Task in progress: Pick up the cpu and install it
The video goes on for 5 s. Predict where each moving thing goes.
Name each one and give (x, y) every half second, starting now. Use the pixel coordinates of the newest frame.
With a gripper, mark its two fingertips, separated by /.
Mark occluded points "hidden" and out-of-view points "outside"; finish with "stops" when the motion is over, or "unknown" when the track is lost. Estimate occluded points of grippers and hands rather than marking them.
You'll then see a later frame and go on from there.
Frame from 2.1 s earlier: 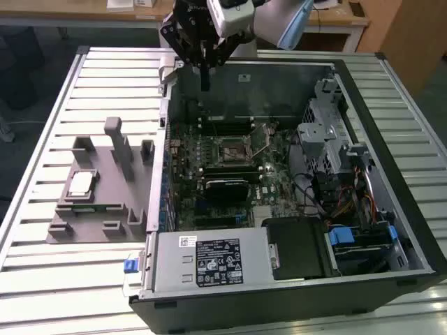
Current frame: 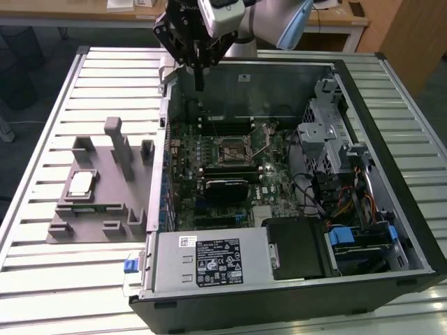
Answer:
gripper: (185, 112)/(184, 112) (181, 112)/(181, 112) (178, 112)/(177, 112) (174, 112)/(173, 112) (169, 112)/(169, 112) (164, 112)/(164, 112) (159, 113)/(159, 113) (153, 113)/(153, 113) (147, 113)/(146, 113) (140, 113)/(139, 113) (132, 113)/(132, 113)

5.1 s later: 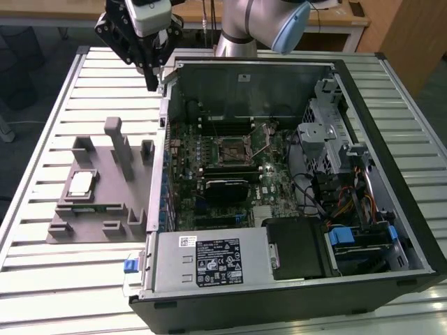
gripper: (131, 113)/(131, 113) (124, 113)/(124, 113) (117, 113)/(117, 113) (110, 113)/(110, 113) (103, 113)/(103, 113) (97, 114)/(96, 114) (89, 114)/(89, 114) (82, 114)/(82, 114) (76, 115)/(76, 115) (71, 116)/(70, 116) (67, 117)/(66, 117)

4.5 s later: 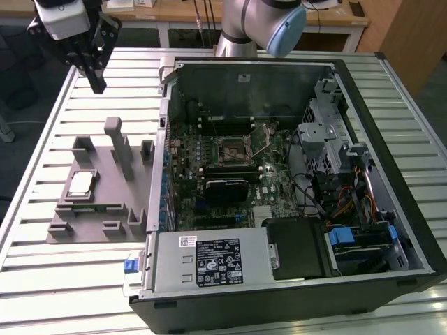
gripper: (71, 116)/(70, 116) (67, 117)/(66, 117) (62, 119)/(62, 119) (58, 122)/(57, 122) (56, 125)/(55, 125) (54, 128)/(53, 128) (51, 131)/(51, 131) (50, 134)/(49, 134) (48, 136)/(48, 136) (47, 139)/(46, 139) (46, 143)/(46, 143)

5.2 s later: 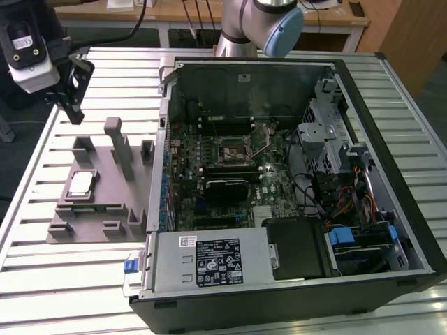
gripper: (46, 144)/(46, 144) (46, 147)/(46, 147) (44, 151)/(44, 151) (42, 155)/(42, 155) (41, 157)/(41, 157) (41, 158)/(41, 158) (40, 158)/(40, 158) (39, 159)/(39, 159) (37, 160)/(37, 160) stops

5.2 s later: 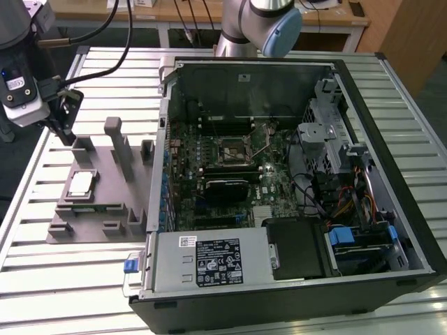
gripper: (36, 163)/(36, 163) (37, 165)/(36, 165) (37, 167)/(37, 167) (39, 171)/(38, 171) (39, 176)/(39, 176) (40, 182)/(40, 182) (41, 186)/(41, 186) (42, 190)/(42, 190) (44, 193)/(44, 193) (44, 196)/(44, 196) (45, 199)/(45, 199)

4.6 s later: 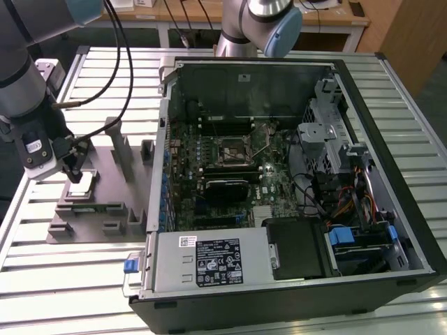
gripper: (44, 197)/(44, 197) (46, 200)/(45, 200) (47, 201)/(47, 201) (48, 201)/(47, 201) (47, 201)/(47, 201) (49, 201)/(46, 201) (54, 201)/(41, 201) (58, 200)/(35, 200) stops

